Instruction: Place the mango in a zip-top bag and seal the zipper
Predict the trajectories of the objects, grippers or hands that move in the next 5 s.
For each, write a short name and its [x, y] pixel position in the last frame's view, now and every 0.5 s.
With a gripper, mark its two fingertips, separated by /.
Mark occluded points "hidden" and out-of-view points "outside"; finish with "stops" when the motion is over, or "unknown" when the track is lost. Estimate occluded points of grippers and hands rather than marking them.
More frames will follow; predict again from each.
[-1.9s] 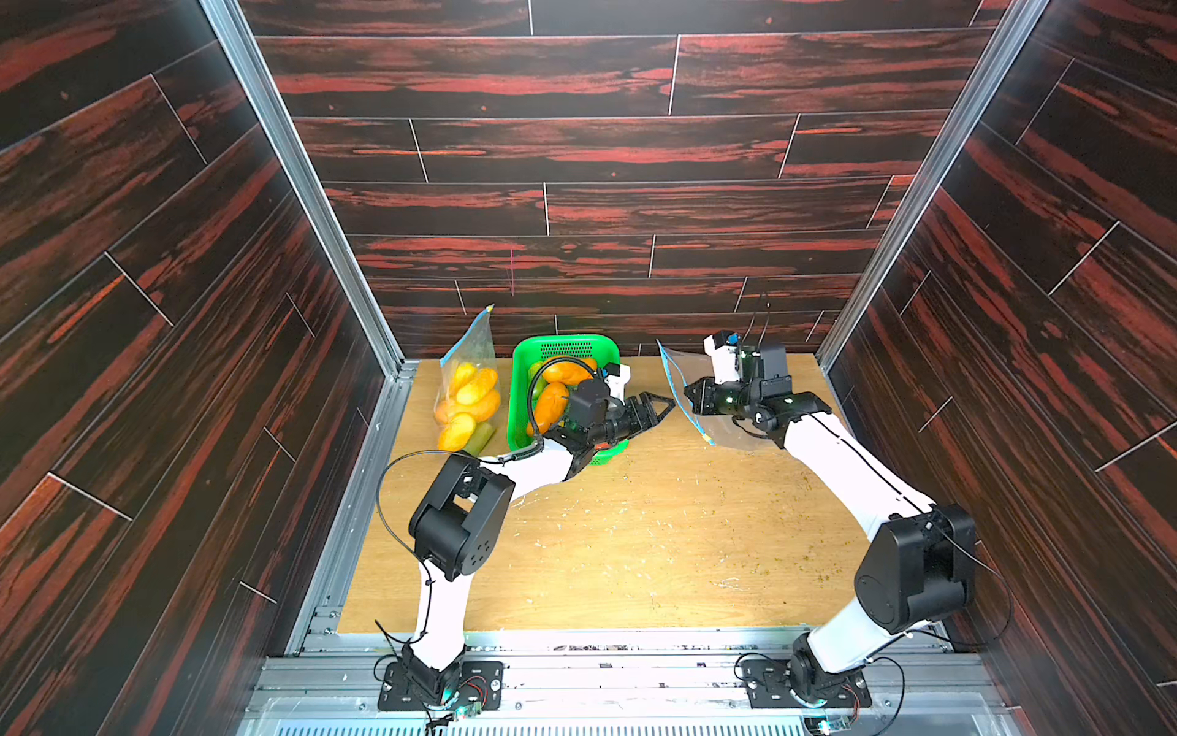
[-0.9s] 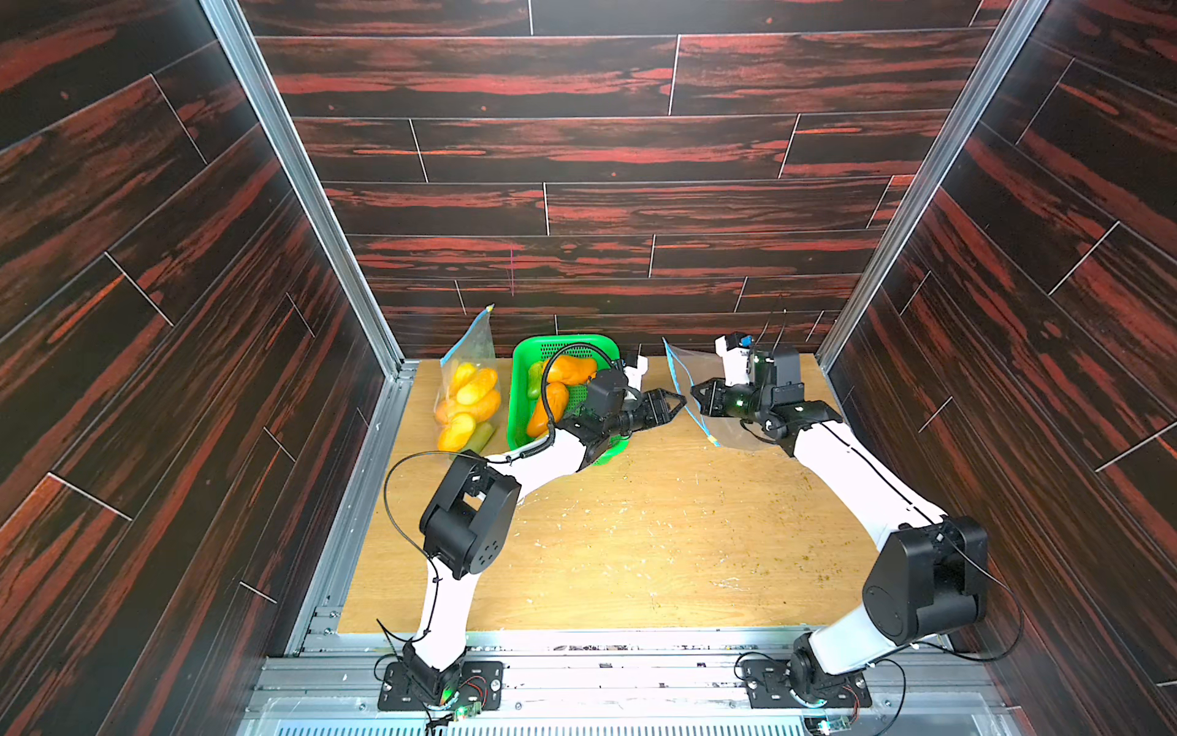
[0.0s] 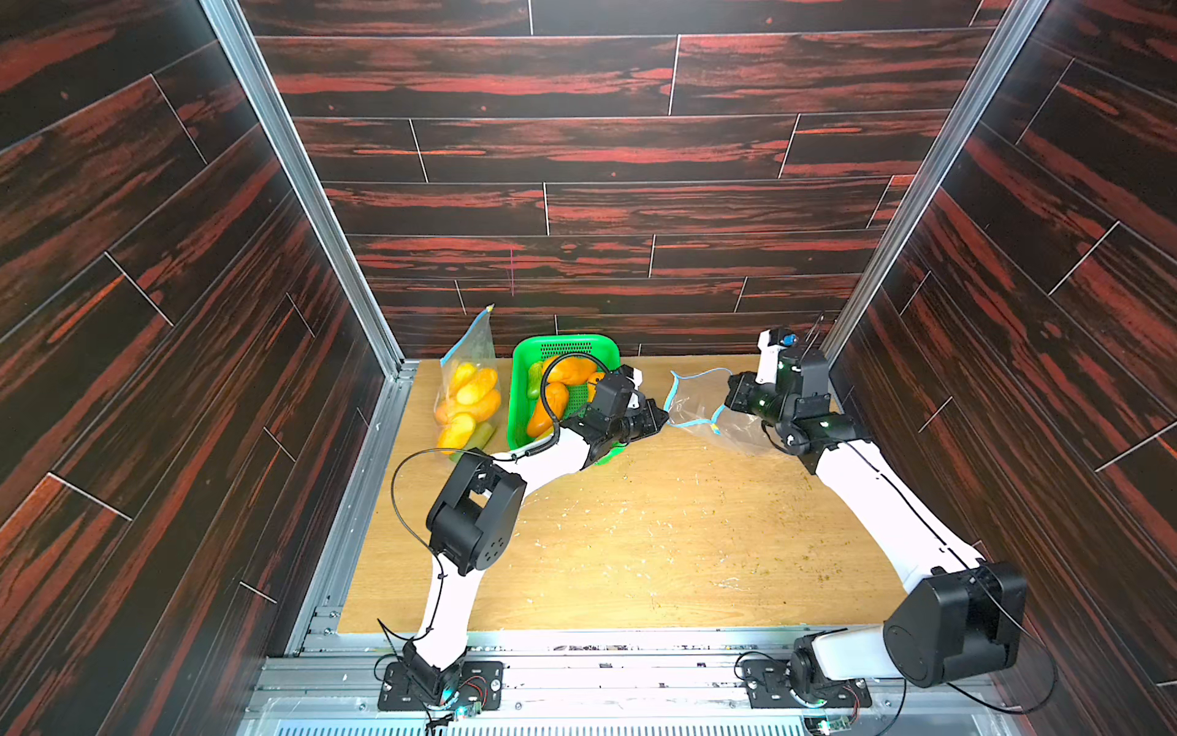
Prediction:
clear zip-top bag: [721, 408] [721, 412] [718, 412] [717, 413] [717, 414] [716, 414] [710, 415] [713, 415] [719, 418] [716, 403] [693, 400]
large orange mango: [548, 408] [548, 408] hidden hidden hidden [567, 396] [614, 334] [653, 349] [660, 366] [652, 380] [655, 377]
robot's left gripper: [665, 416]/[667, 415] [658, 421]/[678, 415] [570, 396]/[601, 392] [546, 410]/[577, 416] [538, 406]/[567, 410] [552, 402]/[578, 400] [628, 345]/[647, 353] [655, 345]/[671, 357] [658, 358]/[678, 370] [652, 359]/[670, 369] [643, 342]/[659, 348]
robot's right gripper: [732, 379]/[732, 379] [714, 393]/[714, 393] [708, 393]/[708, 393] [706, 399]/[706, 399] [705, 400]/[705, 400] [703, 401]/[703, 401] [691, 391]/[691, 391] [686, 373]/[686, 373] [687, 367]/[687, 367] stops

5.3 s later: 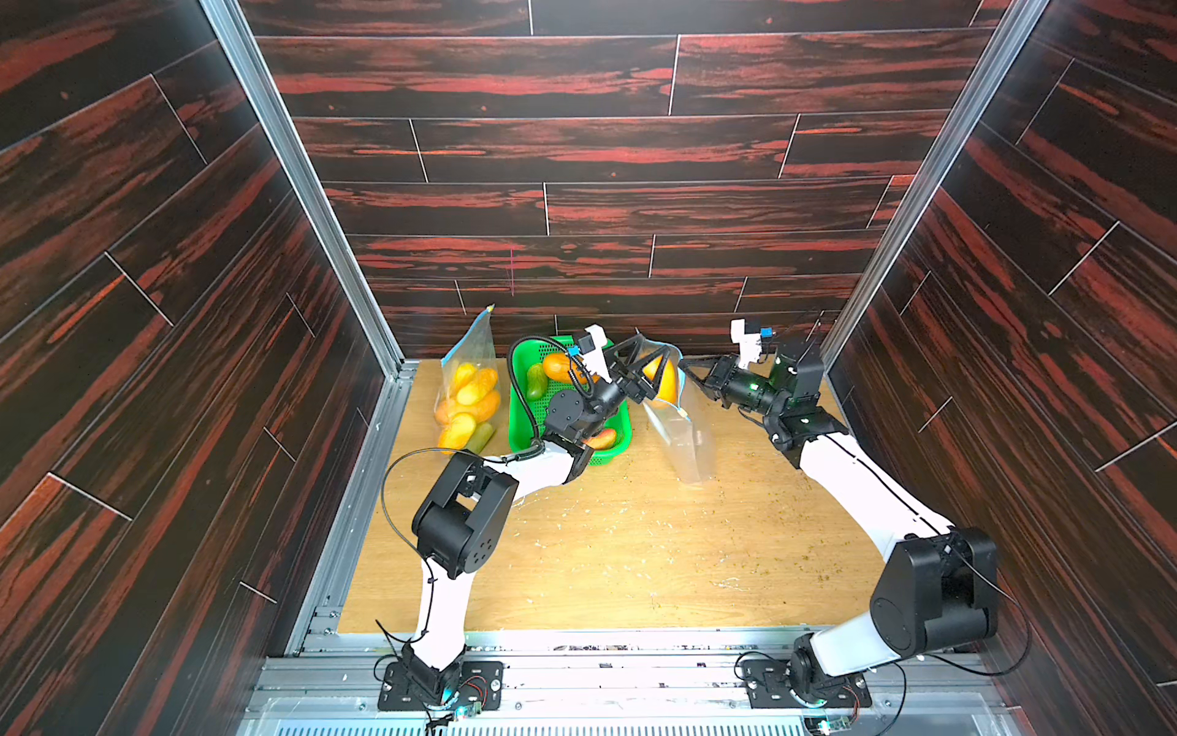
clear zip-top bag: [677, 408] [694, 413] stops
zip-top bag packed with mangoes: [469, 392] [469, 390] [467, 388] [456, 385] [445, 381] [439, 381] stops
large orange mango: [662, 379] [694, 424] [719, 460] stops
robot's left gripper: [643, 337]/[668, 348] [608, 344]/[635, 348] [557, 352]/[586, 336] [563, 380]/[585, 361] [556, 382]/[577, 360] [563, 374]/[574, 358] [565, 378]/[570, 371] [555, 372]/[575, 351] [559, 369]/[579, 345] [559, 372]/[573, 351] [563, 369]/[570, 358]
robot's right gripper: [680, 363]/[680, 363] [688, 372]/[688, 372] [701, 384]/[701, 384] [700, 390]/[700, 390] [700, 392]/[700, 392] [699, 392]/[699, 392] stops

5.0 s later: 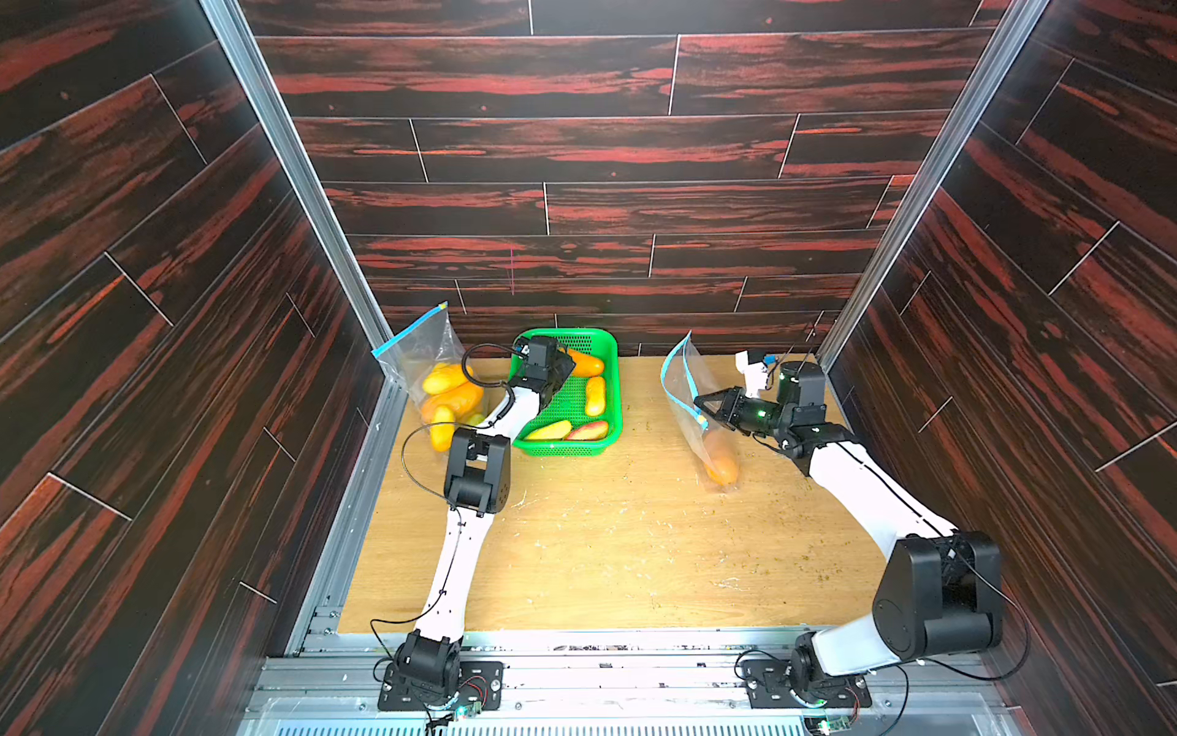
zip-top bag packed with mangoes: [436, 381] [436, 381] [436, 381] [436, 381] [436, 381] [431, 381] [429, 383] [429, 387] [416, 394] [398, 423] [394, 434]
large orange mango: [579, 362] [580, 365] [581, 366] [581, 366] [581, 366] [581, 365] [581, 366] [581, 369] [588, 362] [641, 361] [668, 362]
robot's left gripper: [563, 369]/[570, 358] [569, 375]/[574, 368] [560, 371]/[566, 367] [561, 367]/[575, 364] [562, 384]/[584, 365] [560, 377]/[574, 352] [567, 370]/[574, 356] [569, 374]/[577, 361] [562, 363]/[574, 353] [629, 344]/[647, 352] [652, 352]/[670, 363]

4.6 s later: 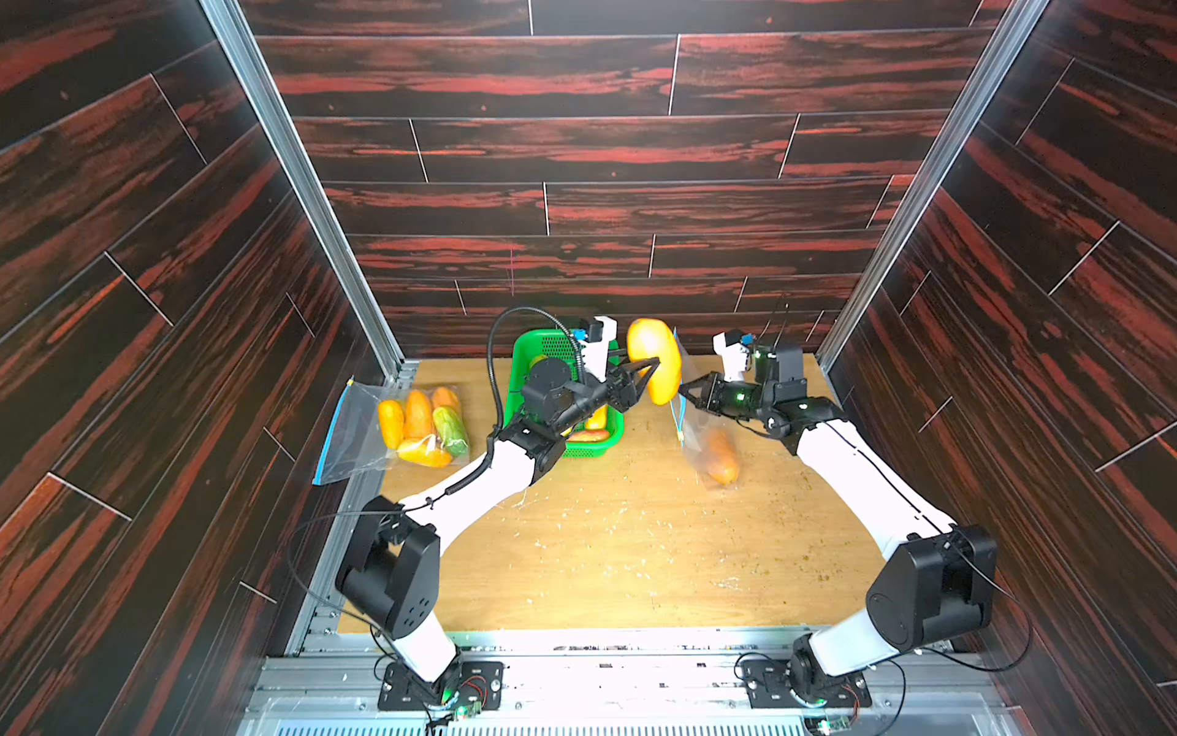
clear zip-top bag: [703, 420] [702, 424] [696, 426] [679, 422] [686, 419] [699, 419] stops
large orange mango: [717, 456] [713, 459] [705, 461] [683, 465] [687, 466] [702, 469] stops
large orange mango: [655, 361] [668, 359] [668, 346] [670, 361] [689, 397] [701, 425] [697, 429] stops
robot's left gripper: [639, 351]/[657, 360] [655, 344]/[672, 355] [656, 336]/[673, 346] [657, 357]/[675, 368] [655, 366]/[687, 386] [590, 353]/[624, 354] [538, 378]/[579, 368] [498, 404]/[538, 392] [534, 378]/[561, 373] [525, 376]/[555, 370] [538, 390]/[559, 384]
robot's right gripper: [680, 389]/[680, 389] [686, 384]/[686, 384] [690, 383]/[690, 383] [695, 364]/[695, 364] [700, 364]/[700, 364] [706, 373]/[706, 373] [712, 380]/[712, 380] [720, 388]/[720, 388] [718, 396]/[718, 396] stops

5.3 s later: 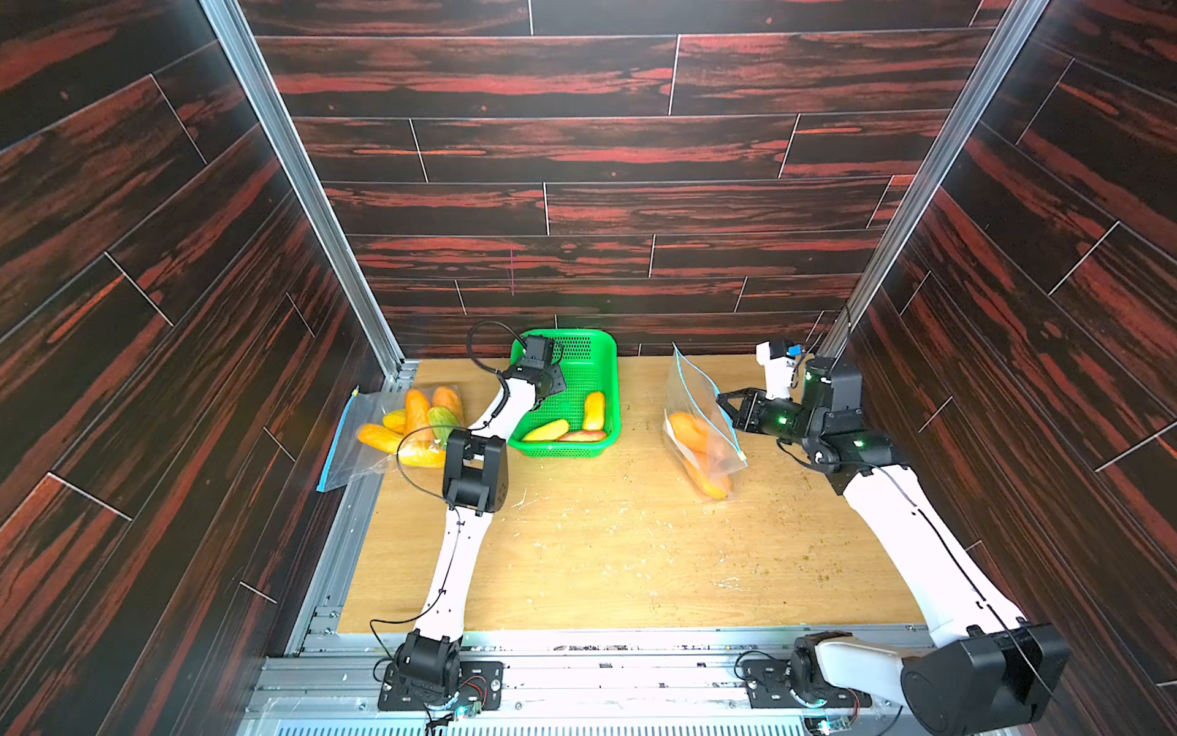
clear zip-top bag: [704, 427] [694, 424] [686, 423] [683, 425] [678, 432] [676, 437] [683, 435] stops
green mango: hidden [611, 350] [635, 378] [652, 399] [653, 406] [663, 410] [679, 432] [688, 454] stops
robot's left gripper: [545, 385]/[555, 382] [565, 372]/[575, 368] [636, 395]/[645, 400] [641, 420]/[650, 422] [642, 428]/[651, 425] [641, 424]/[660, 412] [569, 391]/[605, 380] [527, 401]/[567, 397] [533, 425]/[566, 427] [542, 421]/[556, 421] [532, 413]/[570, 415]
robot's right gripper: [719, 398]/[719, 398] [706, 397]/[706, 397] [682, 382]/[682, 382] [677, 381]/[677, 381] [673, 386]/[673, 386] [668, 390]/[668, 390] [706, 388]/[706, 388] [708, 391]/[708, 391] [706, 398]/[706, 398] stops

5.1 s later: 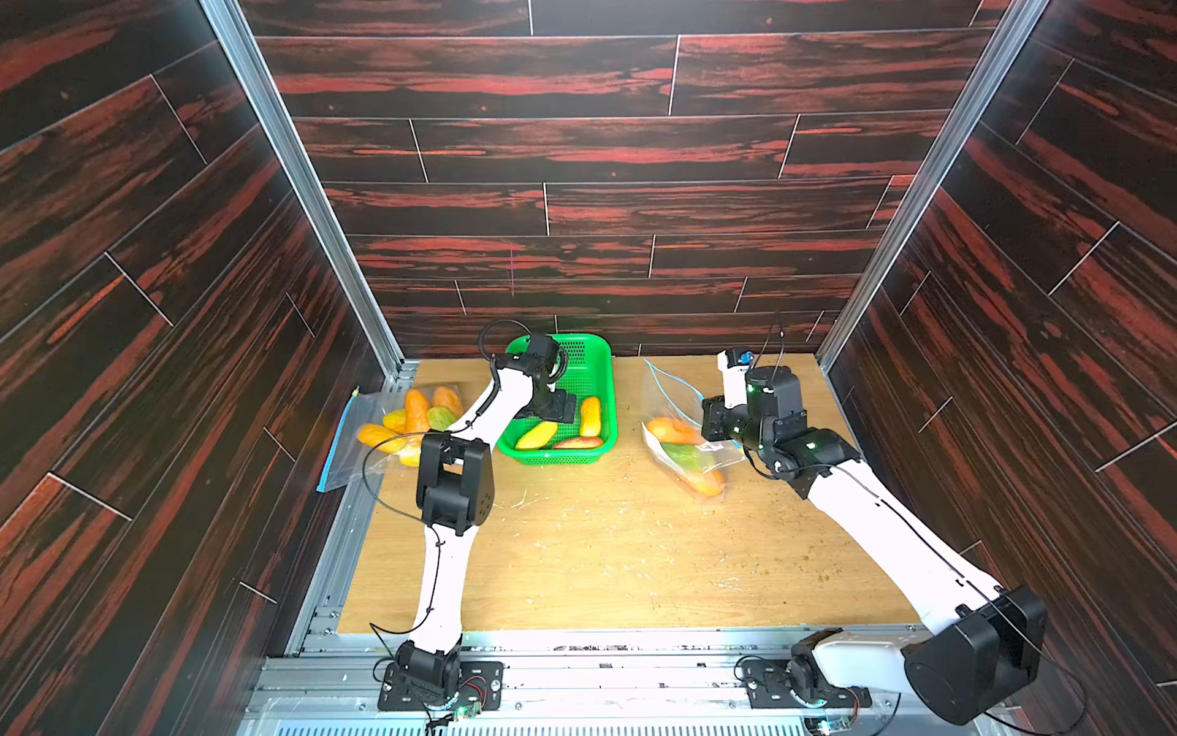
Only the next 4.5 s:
slim yellow mango: [537, 434] [535, 436] [542, 416] [578, 363] [650, 351] [680, 387] [697, 422] [706, 442] stops
robot's left gripper: [532, 415]/[570, 419] [528, 426]/[557, 430] [539, 410]/[554, 410] [563, 333]/[575, 327] [654, 319]/[666, 321] [673, 357]/[687, 362] [617, 346]/[652, 350] [554, 400]/[583, 391] [572, 414]/[600, 409] [579, 417]/[595, 417]
robot's right gripper: [704, 403]/[704, 403] [704, 403]/[704, 403] [705, 403]/[705, 403] [702, 385]/[702, 385] [696, 383]/[696, 383] [700, 381]/[700, 381] [713, 381]/[713, 381] [713, 394]/[713, 394] stops

